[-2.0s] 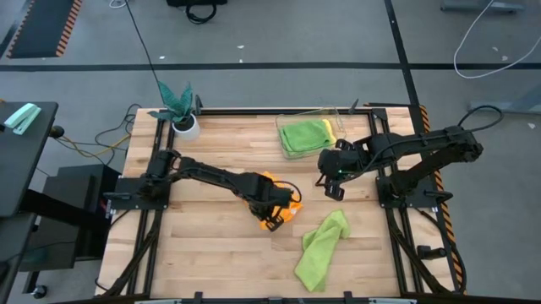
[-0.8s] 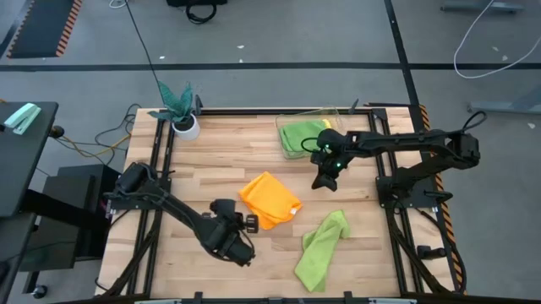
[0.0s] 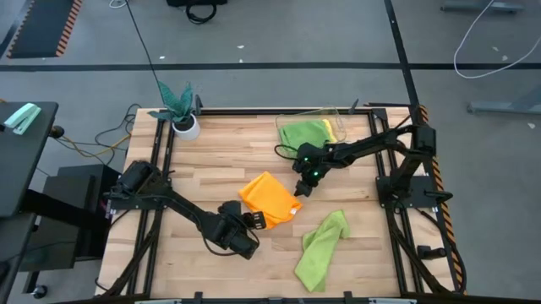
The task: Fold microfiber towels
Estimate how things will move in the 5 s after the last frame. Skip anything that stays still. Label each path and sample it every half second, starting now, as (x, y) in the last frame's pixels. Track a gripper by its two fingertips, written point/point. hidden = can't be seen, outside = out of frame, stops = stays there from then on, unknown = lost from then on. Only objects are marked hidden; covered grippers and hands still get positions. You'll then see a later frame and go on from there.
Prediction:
orange microfiber towel: (270, 200) (266, 200) (265, 200) (260, 200) (259, 199) (260, 197) (270, 190) (275, 176) (276, 161) (283, 138) (297, 109)
robot's left gripper: (252, 216)/(254, 215) (253, 214)/(255, 213) (254, 213)/(256, 213) (256, 214)/(258, 214) (262, 215)/(264, 214) (263, 213)/(265, 213) (262, 183)/(263, 183) (263, 165)/(264, 165) (262, 160)/(263, 160) (260, 158)/(261, 158) (259, 156)/(260, 156)
robot's right gripper: (295, 196)/(297, 193) (287, 203)/(288, 200) (286, 206)/(288, 203) (278, 206)/(280, 203) (277, 203)/(278, 202) (277, 200)/(277, 200) (284, 188)/(284, 188) (288, 170)/(288, 170) (285, 150)/(285, 150) (290, 122)/(290, 122) (310, 88)/(310, 88)

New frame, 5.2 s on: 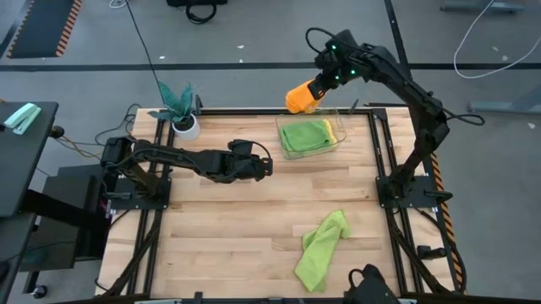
orange microfiber towel: (303, 97) (299, 110) (293, 101) (303, 115) (299, 112) (291, 103) (299, 115) (307, 127) stops
robot's left gripper: (258, 155)/(260, 156) (257, 154)/(258, 154) (257, 152)/(257, 152) (257, 153)/(257, 153) (257, 153)/(257, 153) (256, 151)/(257, 151) (257, 153)/(258, 153) (256, 152)/(257, 152) (256, 147)/(257, 147) (270, 123)/(270, 123) (282, 117)/(284, 118)
robot's right gripper: (312, 87)/(312, 87) (302, 100)/(302, 100) (300, 90)/(300, 90) (313, 112)/(313, 112) (300, 102)/(300, 102) (299, 106)/(299, 106) (317, 142)/(317, 142) (320, 134)/(321, 134) (319, 131)/(323, 129) (315, 107)/(319, 104) (314, 109)/(319, 106)

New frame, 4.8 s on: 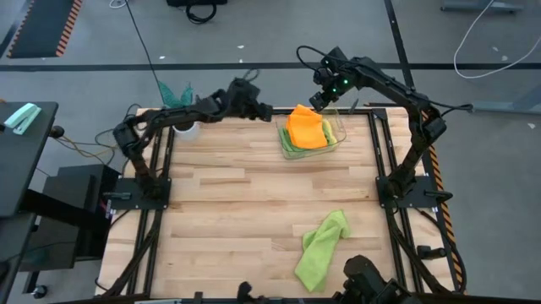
robot's left gripper: (273, 112)/(275, 113) (291, 109)/(293, 110) (290, 111)/(292, 113) (290, 114)/(292, 116) (287, 114)/(289, 117) (292, 113)/(295, 116) (296, 113)/(297, 113) (297, 103)/(297, 103) (296, 106)/(299, 109) (291, 102)/(297, 106) (295, 109)/(300, 113)
robot's right gripper: (314, 106)/(318, 102) (316, 110)/(320, 106) (324, 99)/(328, 95) (323, 92)/(327, 87) stops

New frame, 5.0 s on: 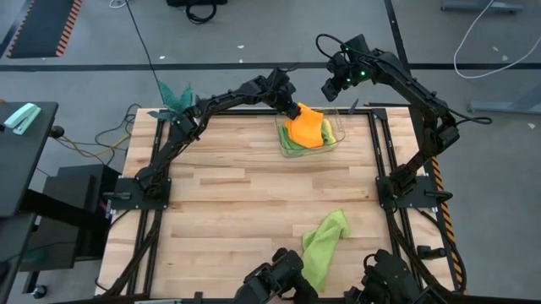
orange microfiber towel: (305, 127) (306, 126) (309, 125) (314, 124) (314, 120) (305, 113) (295, 122) (285, 136) (281, 143) (281, 150) (280, 153)
robot's left gripper: (295, 109)/(300, 113) (302, 109)/(302, 109) (315, 105)/(315, 105) (321, 113)/(321, 113) (319, 105)/(319, 105) (311, 95)/(312, 95) (307, 105)/(308, 106) (295, 120)/(296, 120) (290, 127)/(290, 128) (288, 137)/(288, 137) (287, 138)/(287, 139)
robot's right gripper: (321, 89)/(325, 85) (321, 89)/(325, 85) (321, 89)/(325, 85) (334, 79)/(339, 75) (340, 86)/(344, 82) (331, 93)/(333, 91) (325, 93)/(326, 88) (315, 116)/(314, 108) (308, 131)/(306, 122) (306, 135)/(304, 127) (305, 146)/(302, 138)

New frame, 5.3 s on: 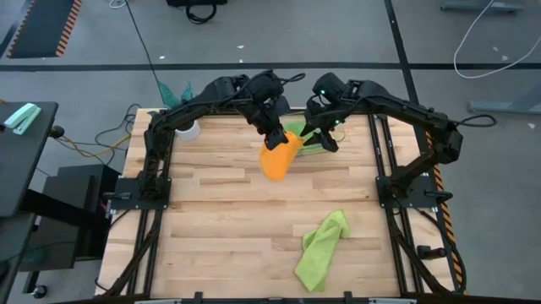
orange microfiber towel: (279, 155) (278, 154) (278, 154) (278, 154) (280, 151) (283, 133) (285, 119) (283, 119) (283, 117) stops
robot's left gripper: (287, 141)/(287, 141) (286, 140)/(287, 140) (286, 140)/(286, 140) (286, 140)/(286, 140) (286, 140)/(286, 140) (284, 119)/(284, 119) (289, 97)/(289, 98) (285, 98)/(286, 98) (290, 93)/(290, 93) (278, 98)/(279, 99) (280, 96)/(280, 96)
robot's right gripper: (304, 146)/(301, 137) (301, 149)/(298, 141) (301, 148)/(298, 141) (299, 150)/(296, 142) (299, 147)/(298, 144) (301, 140)/(301, 139) (299, 119)/(299, 119) (292, 109)/(292, 109) (302, 108)/(302, 108) (296, 111)/(296, 111) (295, 117)/(295, 117)

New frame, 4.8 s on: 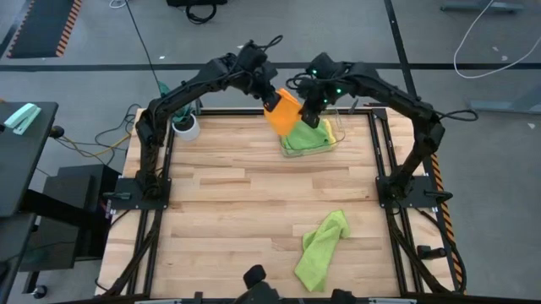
orange microfiber towel: (283, 112) (282, 115) (282, 118) (283, 124) (290, 126) (295, 129) (299, 132) (302, 133) (307, 134) stops
robot's left gripper: (280, 96)/(280, 97) (280, 97)/(280, 97) (279, 96)/(279, 96) (291, 104)/(291, 104) (294, 99)/(294, 99) (302, 109)/(302, 109) (306, 111)/(306, 111) (308, 112)/(308, 113) (308, 100)/(310, 102) (306, 91)/(309, 94) (289, 130)/(291, 133)
robot's right gripper: (300, 113)/(300, 113) (294, 122)/(294, 122) (299, 125)/(299, 125) (310, 133)/(310, 133) (307, 130)/(307, 130) (311, 141)/(311, 141) (319, 143)/(319, 143) (323, 143)/(324, 143) (325, 140)/(329, 139) (330, 132)/(336, 131) (325, 138)/(328, 136)

